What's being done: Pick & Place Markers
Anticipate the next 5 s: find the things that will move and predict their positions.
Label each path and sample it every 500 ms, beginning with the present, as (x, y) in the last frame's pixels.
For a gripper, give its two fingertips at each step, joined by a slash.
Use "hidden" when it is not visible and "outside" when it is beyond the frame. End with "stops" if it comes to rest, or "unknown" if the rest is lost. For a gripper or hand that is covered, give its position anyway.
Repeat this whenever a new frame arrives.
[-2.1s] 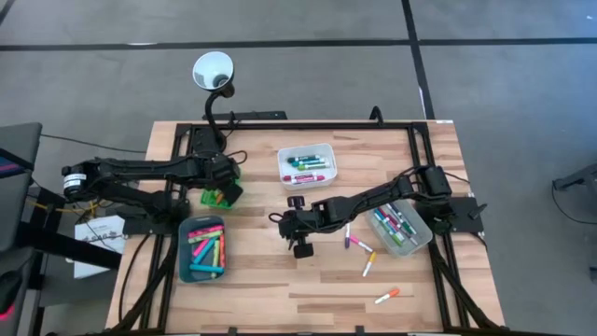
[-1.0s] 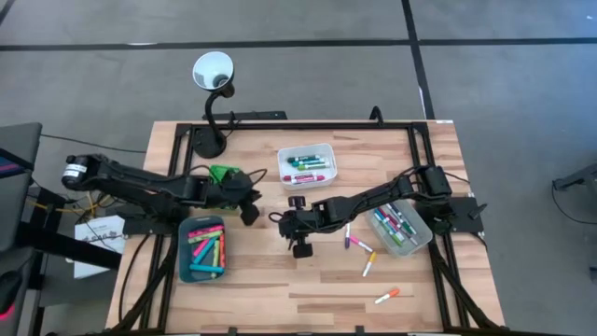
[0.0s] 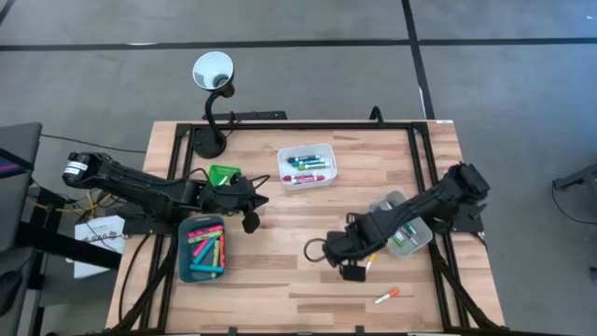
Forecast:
white marker with pink cap: hidden hidden (361, 244) (361, 244) (362, 244) hidden (327, 219) (313, 209) (308, 210) (301, 210) (295, 206)
robot's left gripper: (268, 200)/(268, 200) (268, 200)/(269, 200) (269, 199)/(269, 200) (269, 199)/(269, 200) (269, 199)/(269, 200) (269, 199)/(269, 199) (272, 209)/(272, 210) (285, 209)/(285, 216) (297, 206)/(297, 217) stops
robot's right gripper: (349, 251)/(349, 250) (356, 268)/(356, 257) (356, 249)/(358, 239) (355, 245)/(356, 239) (355, 243)/(355, 242) (335, 237)/(335, 236) (323, 222)/(323, 220) (303, 210)/(303, 208) (295, 209)/(295, 207) (289, 211)/(289, 208) (290, 215)/(291, 208)

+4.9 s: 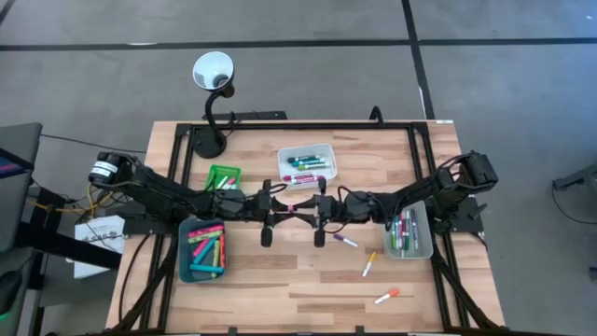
white marker with pink cap: (301, 210) (268, 189) hidden hidden hidden hidden hidden hidden hidden hidden hidden
white marker with purple cap: (346, 240) (346, 240) (346, 240) (346, 240) hidden hidden hidden hidden hidden hidden (292, 241)
robot's left gripper: (297, 211)/(297, 214) (272, 187)/(273, 190) (234, 176)/(237, 178) (226, 177)/(229, 179) (229, 175)/(231, 177) (240, 175)/(241, 176) (240, 175)/(242, 176) (241, 174)/(243, 176) (242, 175)/(244, 176) (243, 175)/(244, 176) (257, 185)/(258, 187)
robot's right gripper: (289, 213)/(290, 208) (296, 218)/(298, 204) (297, 218)/(298, 205) (297, 218)/(298, 205) (297, 218)/(298, 206) (311, 233)/(312, 221) (339, 246)/(342, 235) (345, 247)/(348, 236) (348, 245)/(350, 238) (344, 241)/(345, 239) (297, 244)/(297, 242)

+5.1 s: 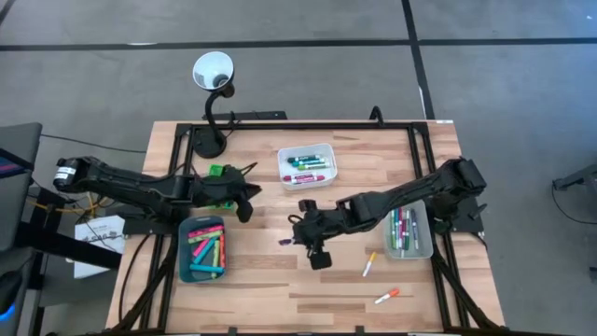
white marker with purple cap: (292, 241) (292, 215) (287, 209) (287, 210) (287, 210) (287, 208) (286, 207) (273, 194) hidden hidden hidden
robot's left gripper: (260, 188)/(261, 189) (267, 199)/(268, 201) (279, 200)/(280, 209) (282, 205)/(283, 215) (282, 208)/(282, 217) (285, 205)/(285, 212) (285, 203)/(285, 207) (274, 185)/(276, 189) (232, 173)/(235, 175) (223, 178)/(223, 179) (223, 178)/(224, 179)
robot's right gripper: (295, 242)/(294, 240) (287, 216)/(287, 214) (283, 212)/(283, 211) (284, 213)/(284, 211) (286, 212)/(286, 210) (282, 210)/(282, 208) (281, 211)/(281, 206) (290, 213)/(292, 202) (297, 219)/(300, 208) (298, 223)/(299, 213) (301, 247)/(301, 237)

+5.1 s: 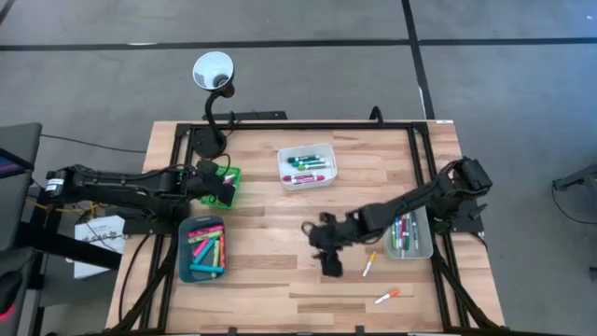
white marker with yellow cap: (369, 264) hidden hidden hidden hidden hidden (307, 219) (291, 212) (286, 208) (284, 206) hidden
robot's left gripper: (223, 178)/(224, 179) (223, 178)/(225, 179) (224, 178)/(225, 179) (224, 178)/(225, 178) (229, 176)/(231, 177) (258, 203)/(258, 206) (277, 209)/(277, 218) (282, 204)/(282, 216) (282, 205)/(283, 213) (282, 207)/(283, 209) (274, 189)/(275, 191)
robot's right gripper: (312, 257)/(311, 247) (367, 267)/(364, 257) (369, 270)/(365, 260) (369, 265)/(365, 258) (335, 262)/(334, 259) (313, 229)/(313, 227) (300, 215)/(300, 213) (280, 216)/(280, 213) (277, 213)/(277, 210) (277, 214)/(278, 209) (287, 221)/(291, 205)

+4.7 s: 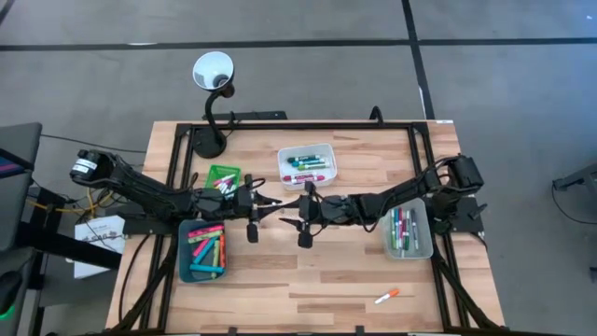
white marker with orange cap: (387, 296) (387, 296) (387, 296) (387, 296) (387, 296) (387, 296) hidden hidden hidden (310, 230) (297, 212)
robot's left gripper: (282, 203)/(282, 206) (256, 171)/(257, 173) (228, 168)/(230, 169) (221, 178)/(224, 180) (226, 175)/(231, 178) (258, 180)/(259, 184) (260, 192)/(260, 196) (260, 192)/(260, 196) (260, 192)/(260, 196) (260, 192)/(260, 195) (265, 196)/(266, 202)
robot's right gripper: (279, 218)/(280, 208) (289, 222)/(293, 205) (290, 227)/(293, 210) (290, 227)/(293, 211) (289, 249)/(287, 231) (343, 270)/(341, 252) (376, 297)/(374, 284) (384, 299)/(382, 290) (363, 287)/(363, 286) (306, 229)/(307, 227) (279, 208)/(279, 206)

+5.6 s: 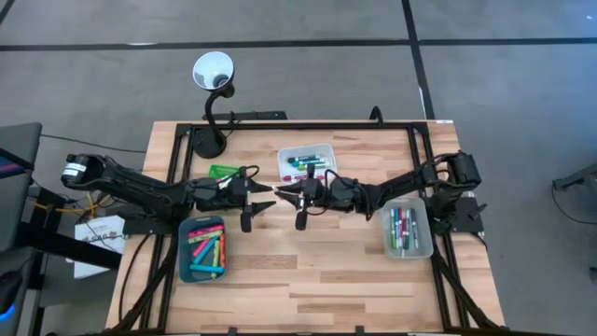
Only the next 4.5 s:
white marker with orange cap: (281, 190) (275, 188) (268, 189) (267, 190) (266, 190) (266, 189) hidden hidden hidden (223, 191)
robot's left gripper: (275, 190)/(276, 202) (275, 189)/(276, 200) (275, 190)/(276, 201) (275, 192)/(276, 196) (275, 194)/(276, 196) (268, 183)/(269, 185) (226, 180)/(228, 181) (221, 182)/(226, 184) (232, 169)/(237, 174) (214, 169)/(217, 173)
robot's right gripper: (275, 192)/(276, 190) (270, 188)/(270, 186) (261, 191)/(261, 189) (261, 191)/(261, 188) (260, 195)/(261, 189) (281, 194)/(285, 182) (312, 220)/(315, 209) (311, 219)/(313, 211) (323, 213)/(324, 205) (358, 186)/(360, 179)

